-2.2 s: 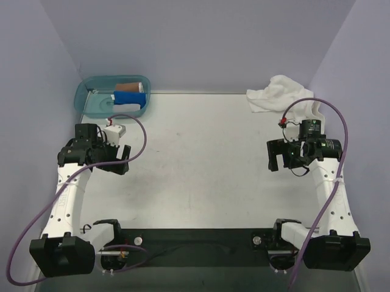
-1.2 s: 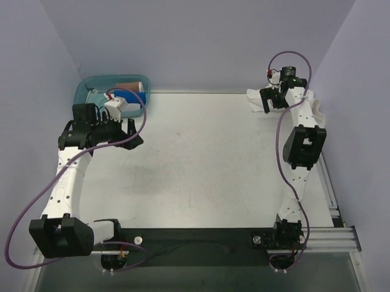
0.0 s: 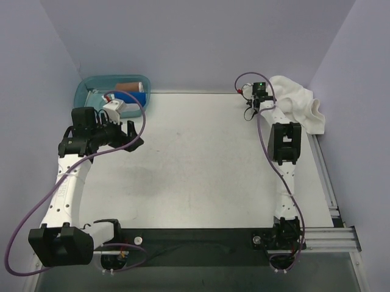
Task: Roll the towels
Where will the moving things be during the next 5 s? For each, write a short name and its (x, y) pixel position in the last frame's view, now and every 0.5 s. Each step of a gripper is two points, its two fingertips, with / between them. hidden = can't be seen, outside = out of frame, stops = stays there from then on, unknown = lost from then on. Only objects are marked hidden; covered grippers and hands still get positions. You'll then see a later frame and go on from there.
white towel: (291, 102) (256, 134) (230, 151) (219, 153) (219, 153) (220, 154) (219, 157) (209, 157) (201, 156) stops
robot's left gripper: (126, 135)/(143, 141) (120, 133)/(137, 136) (107, 134)/(121, 132) (153, 155)/(166, 167) (195, 177)/(201, 195) (205, 182)/(206, 190) (159, 171)/(159, 171) (132, 166)/(132, 167) (120, 151)/(129, 167) (121, 149)/(136, 154) (119, 158)/(133, 156)
robot's right gripper: (264, 110)/(264, 110) (225, 129)/(225, 129) (190, 142)/(190, 142) (242, 146)/(252, 144) (256, 172)/(266, 171) (262, 172)/(265, 172) (273, 167)/(273, 167) (272, 159)/(272, 159) (267, 156)/(274, 155) (265, 178)/(269, 173) (266, 177)/(270, 170)

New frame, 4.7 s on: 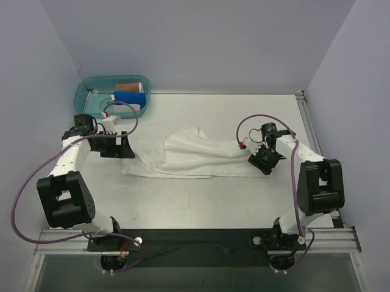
white towel: (199, 156) (198, 157) (197, 157) (194, 156) (194, 146) (206, 135) (201, 147) (201, 189) (204, 187) (204, 181) (204, 175)
robot's left gripper: (120, 155)/(135, 156) (121, 167)/(134, 163) (117, 174)/(131, 170) (128, 173)/(129, 173) (117, 142)/(117, 142) (99, 118)/(99, 118) (81, 128)/(81, 128) (65, 138)/(65, 138) (103, 150)/(103, 150) (120, 132)/(124, 134) (110, 131)/(125, 137)
robot's right gripper: (266, 174)/(270, 167) (267, 178)/(270, 173) (269, 175)/(269, 174) (265, 171)/(266, 171) (276, 143)/(276, 143) (301, 114)/(302, 114) (324, 134)/(325, 134) (342, 150)/(343, 150) (299, 149)/(300, 149) (284, 142)/(285, 141) (293, 142)/(308, 139)

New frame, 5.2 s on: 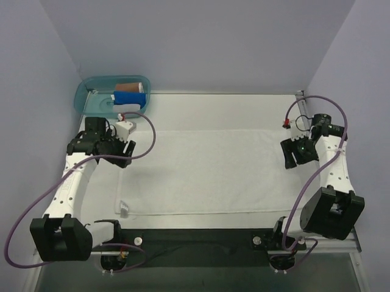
white towel: (204, 172) (201, 171) (198, 170) (196, 170) (196, 170) (196, 170) (196, 170) (196, 170) (196, 169) (196, 166) (197, 161)
robot's left gripper: (117, 153)/(131, 161) (123, 177)/(133, 183) (114, 172)/(123, 177) (103, 167)/(115, 176) (106, 161)/(117, 169) (105, 128)/(118, 130) (109, 127)/(121, 127) (111, 126)/(123, 126) (116, 131)/(122, 132) (126, 137)/(130, 137) (122, 138)/(131, 139)
robot's right gripper: (287, 167)/(297, 164) (281, 190)/(287, 188) (275, 199)/(280, 196) (282, 194)/(288, 192) (281, 185)/(286, 183) (280, 134)/(287, 134) (272, 133)/(279, 133) (271, 135)/(278, 136) (273, 140)/(274, 140) (268, 142)/(269, 142) (270, 139)/(278, 138)

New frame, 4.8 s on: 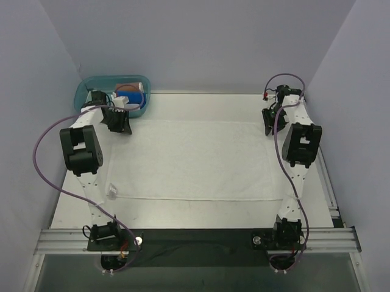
white towel: (197, 161) (197, 161) (197, 161) (197, 161) (197, 161) (197, 161) (197, 161) (195, 168) (194, 173) stops
robot's left gripper: (125, 132)/(132, 133) (112, 167)/(119, 169) (110, 191)/(115, 192) (107, 191)/(112, 191) (95, 141)/(111, 140) (118, 122)/(127, 121) (117, 134)/(122, 133) (110, 149)/(116, 149) (105, 126)/(116, 126) (111, 133)/(122, 134) (112, 133)/(120, 134)
robot's right gripper: (268, 135)/(272, 134) (279, 170)/(282, 169) (277, 191)/(279, 191) (281, 191)/(282, 191) (273, 140)/(286, 139) (269, 125)/(278, 128) (264, 136)/(268, 137) (265, 148)/(269, 148) (272, 125)/(281, 125) (268, 134)/(278, 135) (269, 138)/(275, 138)

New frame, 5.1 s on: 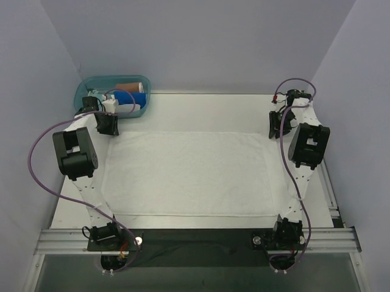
white towel: (194, 174) (194, 174) (194, 167) (194, 160) (195, 167) (195, 166) (194, 157) (194, 158) (194, 161) stops
robot's left gripper: (113, 133)/(118, 134) (116, 134)/(117, 134) (113, 125)/(114, 125) (109, 121)/(110, 121) (102, 140)/(103, 141) (113, 169)/(113, 169) (109, 145)/(110, 145) (102, 142)/(103, 142) (105, 164)/(106, 164) (104, 161)/(105, 161) (96, 154)/(97, 154)
robot's right gripper: (270, 138)/(274, 138) (271, 138)/(271, 138) (277, 127)/(277, 127) (281, 119)/(281, 119) (282, 146)/(282, 146) (280, 159)/(280, 159) (279, 140)/(279, 140) (286, 141)/(286, 141) (282, 159)/(282, 159) (282, 158)/(282, 158) (286, 155)/(286, 155)

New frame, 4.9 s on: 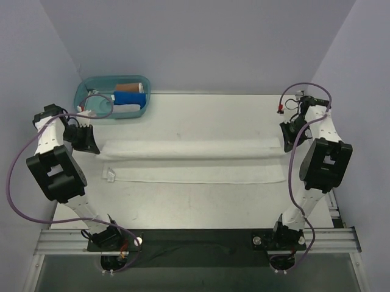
robot's left gripper: (97, 152)/(98, 152) (102, 175)/(103, 175) (102, 174)/(102, 174) (98, 165)/(99, 165) (102, 177)/(103, 177) (100, 176)/(104, 176) (94, 162)/(102, 164) (111, 170)/(116, 172) (98, 161)/(107, 161) (97, 152)/(106, 151) (108, 154)/(110, 154)
robot's right gripper: (287, 152)/(287, 152) (282, 172)/(282, 172) (282, 170)/(282, 170) (284, 165)/(284, 165) (283, 174)/(283, 174) (283, 174)/(284, 173) (287, 160)/(294, 158) (268, 167)/(272, 166) (271, 174)/(275, 173) (274, 169)/(277, 169) (275, 168)/(278, 167)

